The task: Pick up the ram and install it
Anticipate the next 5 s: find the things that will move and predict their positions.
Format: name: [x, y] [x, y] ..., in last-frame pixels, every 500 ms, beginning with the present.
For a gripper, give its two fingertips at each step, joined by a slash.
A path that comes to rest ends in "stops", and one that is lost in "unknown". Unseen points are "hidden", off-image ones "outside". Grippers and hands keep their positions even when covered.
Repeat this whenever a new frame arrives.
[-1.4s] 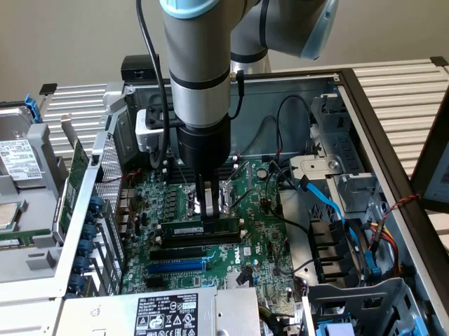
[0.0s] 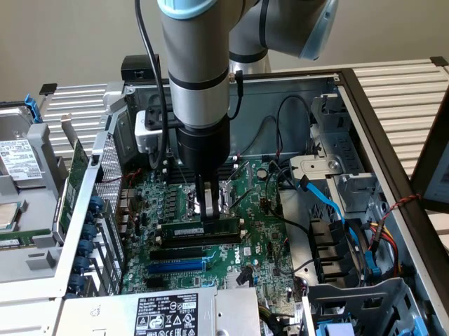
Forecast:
black robot gripper: [210, 230]/[210, 227] [210, 230]/[210, 227] [210, 230]/[210, 228] [210, 231]/[210, 228] [210, 232]/[210, 229] [210, 232]/[210, 229] [210, 233]/[210, 228] [210, 233]/[209, 225] [209, 230]/[208, 222] [206, 229]/[206, 220] [203, 229]/[203, 221]

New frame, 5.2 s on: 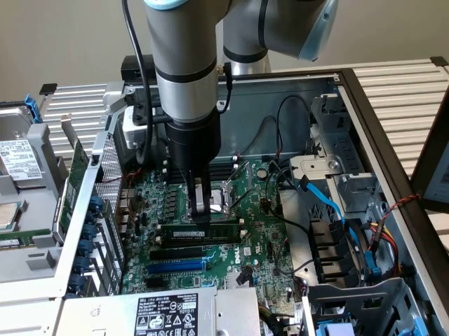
black robot gripper: [202, 230]/[201, 221] [202, 230]/[201, 223] [202, 228]/[202, 223] [203, 225]/[203, 220] [204, 222]/[204, 217] [205, 220]/[204, 216] [205, 220]/[204, 216] [205, 221]/[204, 213] [205, 222]/[204, 210] [204, 224]/[203, 207] [204, 224]/[202, 206]

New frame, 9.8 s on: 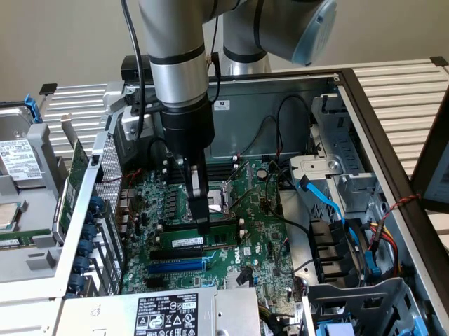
green RAM stick: [199, 239] [199, 239] [199, 239] [199, 239] [199, 239] [199, 239] [199, 238] [199, 237] [198, 231] [197, 224] [196, 219]
black robot gripper: [204, 233]/[201, 205] [204, 234]/[201, 207] [205, 236]/[202, 208] [205, 237]/[202, 209] [206, 238]/[203, 211] [206, 238]/[203, 215] [205, 237]/[204, 221] [205, 234]/[204, 226] [204, 227]/[204, 223] [204, 219]/[203, 215] [203, 213]/[202, 210]

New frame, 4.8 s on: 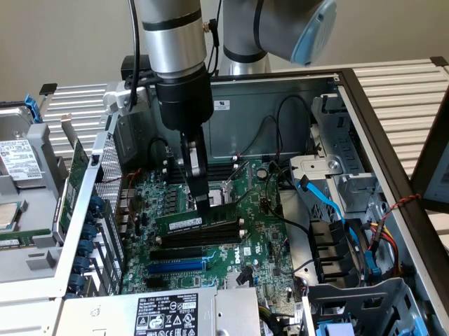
green RAM stick: [196, 220] [195, 217] [194, 215] [194, 214] [193, 213] [193, 212] [194, 212] [195, 211] stops
black robot gripper: [203, 214]/[203, 211] [203, 212]/[202, 208] [202, 210]/[201, 206] [201, 209]/[201, 205] [201, 208]/[200, 204] [201, 207]/[200, 204] [202, 207]/[201, 203] stops

